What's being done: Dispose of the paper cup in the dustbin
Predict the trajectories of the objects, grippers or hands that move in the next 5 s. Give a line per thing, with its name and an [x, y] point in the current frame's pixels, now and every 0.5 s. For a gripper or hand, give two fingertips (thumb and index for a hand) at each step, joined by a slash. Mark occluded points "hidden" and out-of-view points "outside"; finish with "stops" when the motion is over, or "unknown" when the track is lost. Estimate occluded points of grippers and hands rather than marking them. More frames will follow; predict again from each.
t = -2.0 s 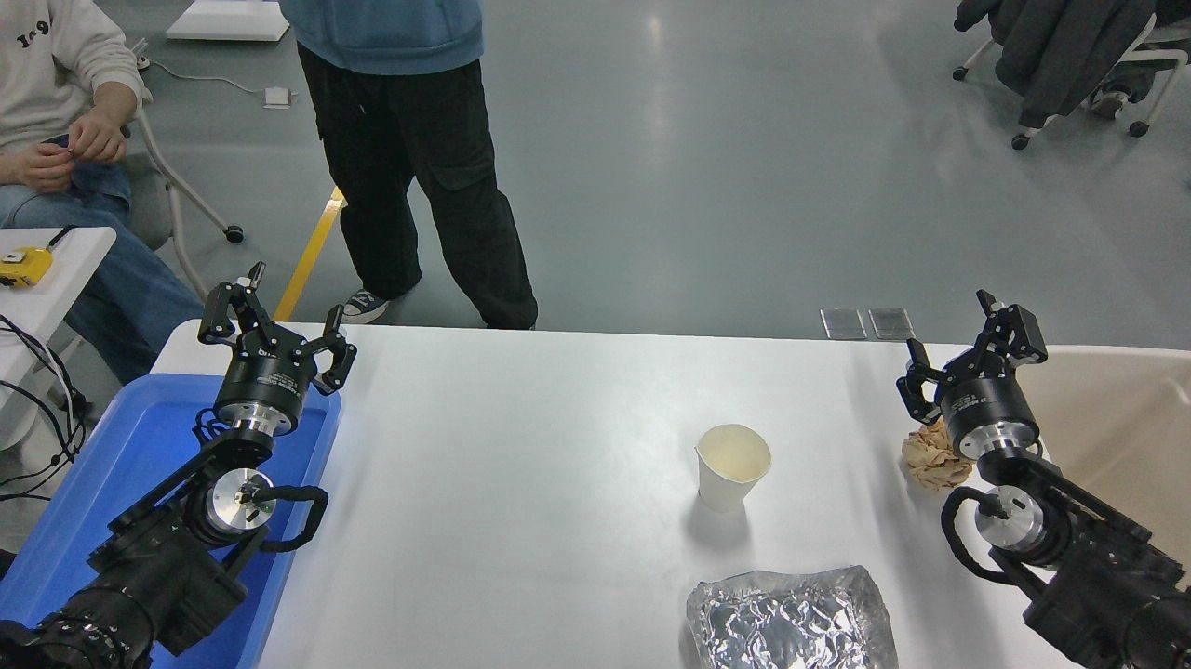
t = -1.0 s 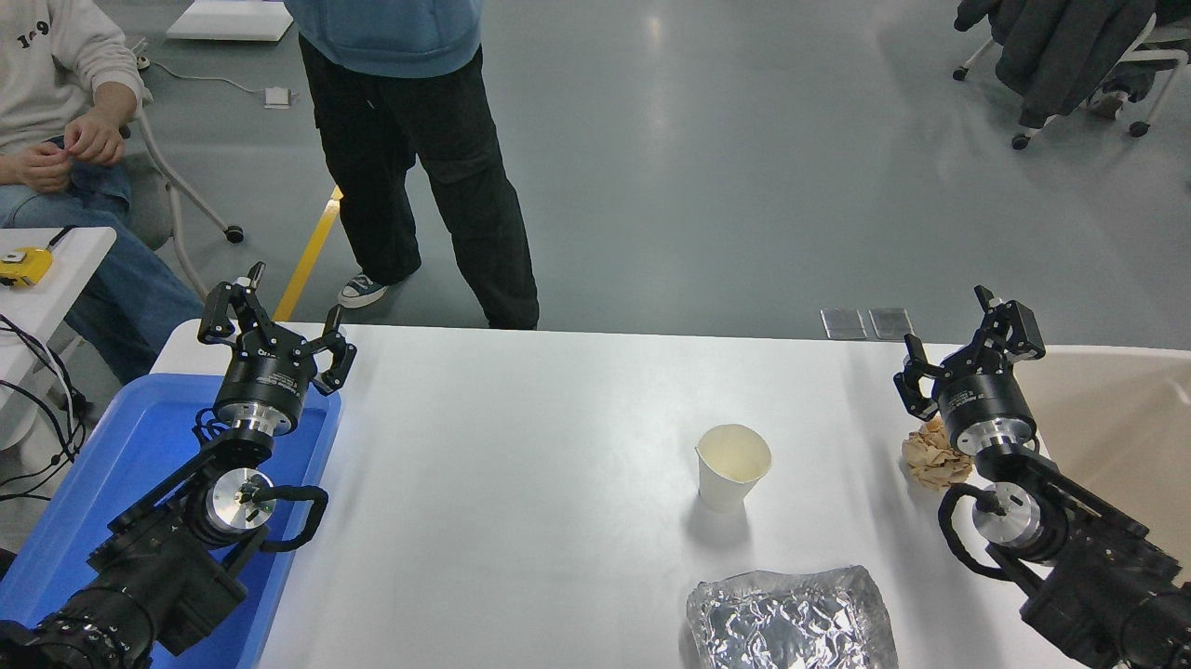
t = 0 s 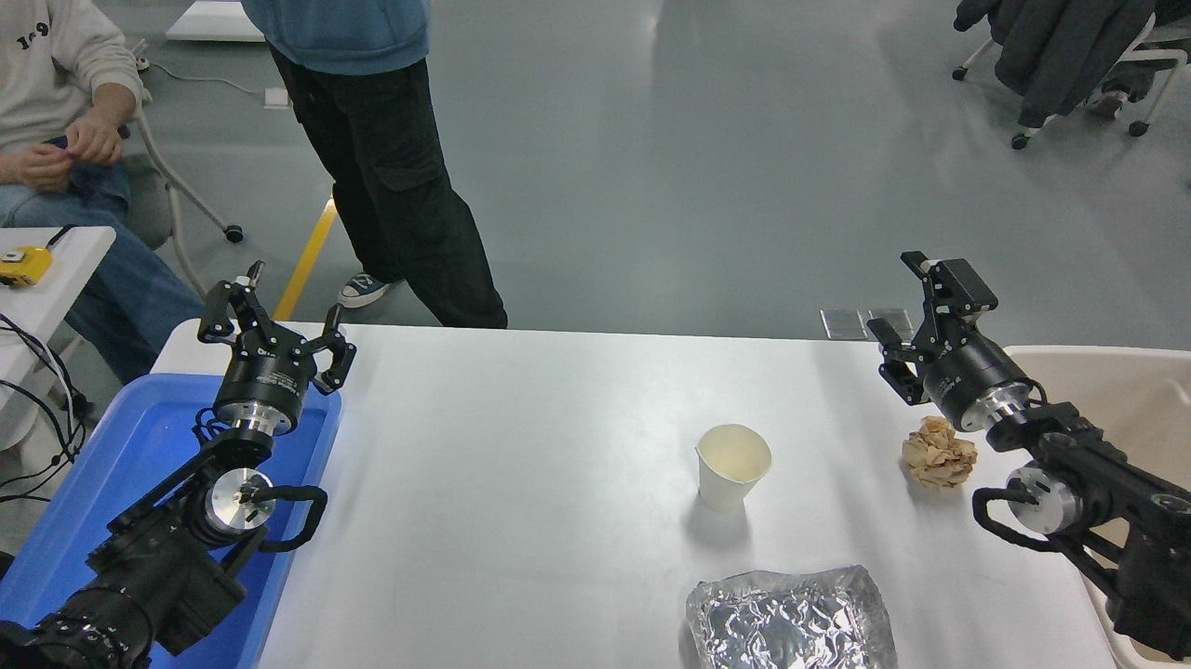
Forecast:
white paper cup: [731, 466] [731, 466] [731, 466] [731, 466] [731, 466] [731, 466] [728, 463] [723, 447] [730, 414] [760, 353] [806, 284]
seated person's hand, left in image: [63, 151]/[73, 160] [63, 151]/[73, 160] [64, 150]/[73, 159] [66, 148]/[75, 158] [70, 145]/[79, 156] [77, 142]/[87, 154] [93, 135]/[102, 146] [85, 131]/[96, 143] stops
seated person's hand, right in image: [67, 138]/[69, 154] [67, 138]/[69, 155] [67, 137]/[71, 155] [66, 134]/[71, 151] [68, 130]/[74, 147] [73, 130]/[83, 147] [94, 128]/[97, 143] [83, 123]/[90, 141] stops
robot's right gripper: [907, 248]/[874, 309] [837, 292]/[846, 341] [764, 368]/[809, 390] [723, 429]/[780, 428] [711, 440]/[771, 431] [714, 450]/[773, 439] [732, 451]/[745, 448] [739, 441]/[739, 441] [746, 412]/[746, 412] [780, 333]/[780, 333] [830, 268]/[830, 268]

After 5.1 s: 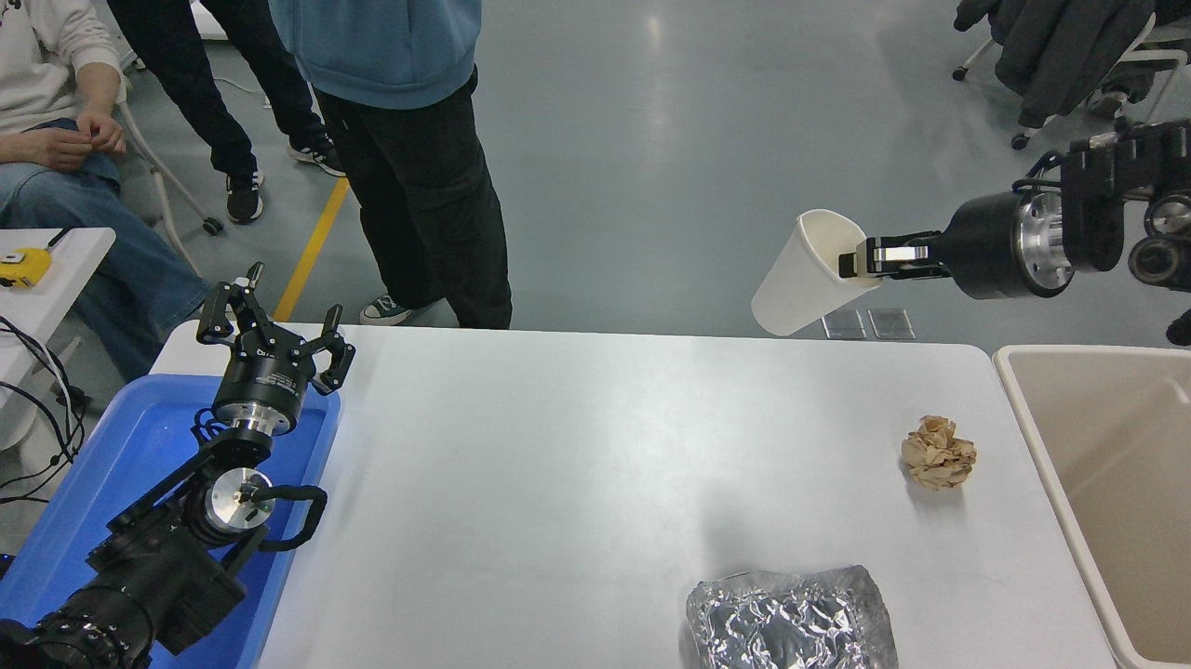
white paper cup: [813, 273] [891, 255] [1044, 247] [1164, 298] [1189, 377] [1189, 471] [1189, 496] [1189, 496] hidden hidden hidden
bystander's hand: outside outside outside [17, 132]/[26, 145] [35, 173]/[52, 178] [43, 206]/[61, 212] [43, 203]/[65, 212] [43, 198]/[58, 220] [46, 201]/[40, 228] [37, 201]/[26, 212] [6, 158]/[9, 169]
robot's right gripper: [835, 265]/[835, 265] [918, 250]/[918, 250] [1087, 252]/[1087, 252] outside outside outside outside outside outside outside [1187, 351]/[1176, 421]

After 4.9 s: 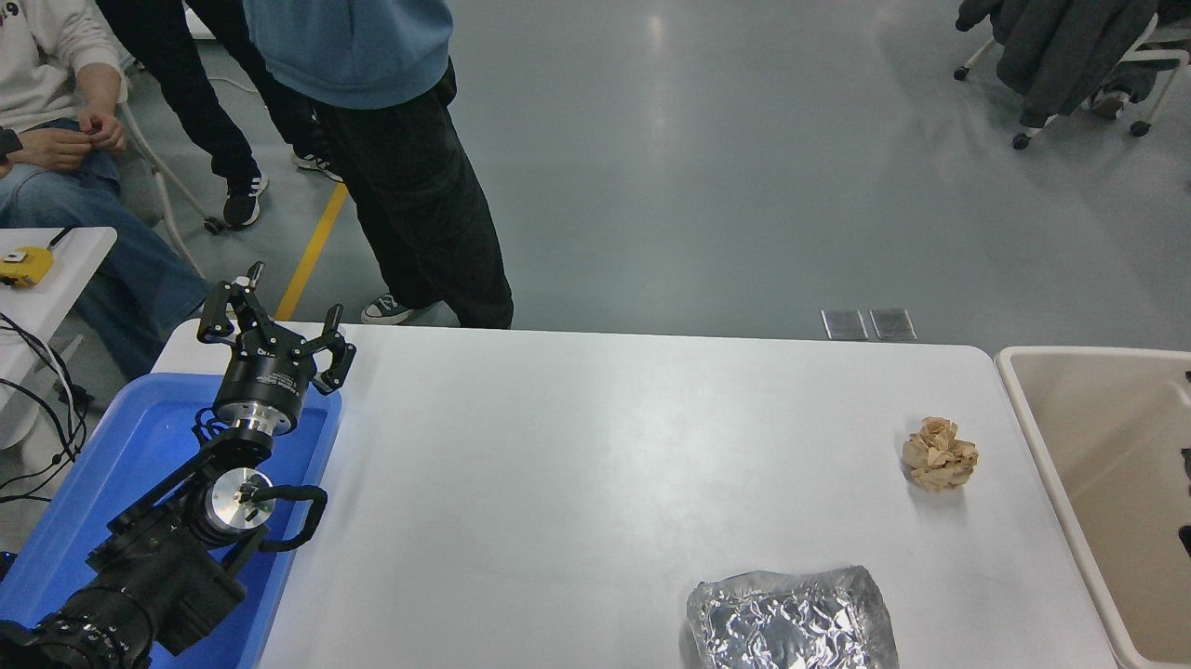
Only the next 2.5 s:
robot's right gripper: outside [1114, 254]/[1071, 320] [1005, 196]/[959, 257] [979, 218]/[932, 273] [953, 255]/[911, 307] [955, 274]/[902, 323]

